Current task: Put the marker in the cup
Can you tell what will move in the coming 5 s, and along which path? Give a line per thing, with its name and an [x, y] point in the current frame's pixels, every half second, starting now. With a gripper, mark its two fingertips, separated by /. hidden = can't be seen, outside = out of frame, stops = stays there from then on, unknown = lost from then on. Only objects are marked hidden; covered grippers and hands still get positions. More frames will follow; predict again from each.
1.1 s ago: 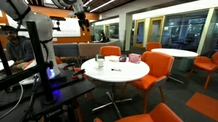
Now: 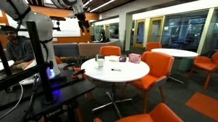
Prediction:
black and white marker: [116, 70] [116, 70] [116, 70] [116, 70] [116, 70] [116, 70] [116, 70] [116, 70] [116, 70] [116, 69] [116, 62]
gripper: [89, 32]/[84, 32] [94, 33]/[90, 32] [106, 42]/[103, 41] [112, 53]/[111, 51] [114, 58]/[113, 56] [116, 64]/[116, 62] [117, 68]/[117, 65] [118, 70]/[118, 67] [119, 70]/[119, 69] [119, 70]/[119, 69] [119, 62]/[119, 61]

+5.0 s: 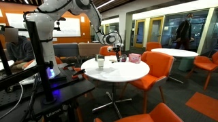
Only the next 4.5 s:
black and white marker: [116, 62] [111, 57] [107, 55] [105, 55] [104, 55] [104, 54] [103, 55] [103, 57] [102, 59] [102, 60]
gripper: [119, 62]/[119, 61] [114, 56]/[114, 56] [109, 54]/[108, 54] [106, 54]/[105, 53] [106, 54]/[106, 54] [105, 52]/[104, 52] [105, 53]/[105, 53] [105, 55]/[104, 55] [105, 56]/[102, 55] [103, 55]/[100, 53]

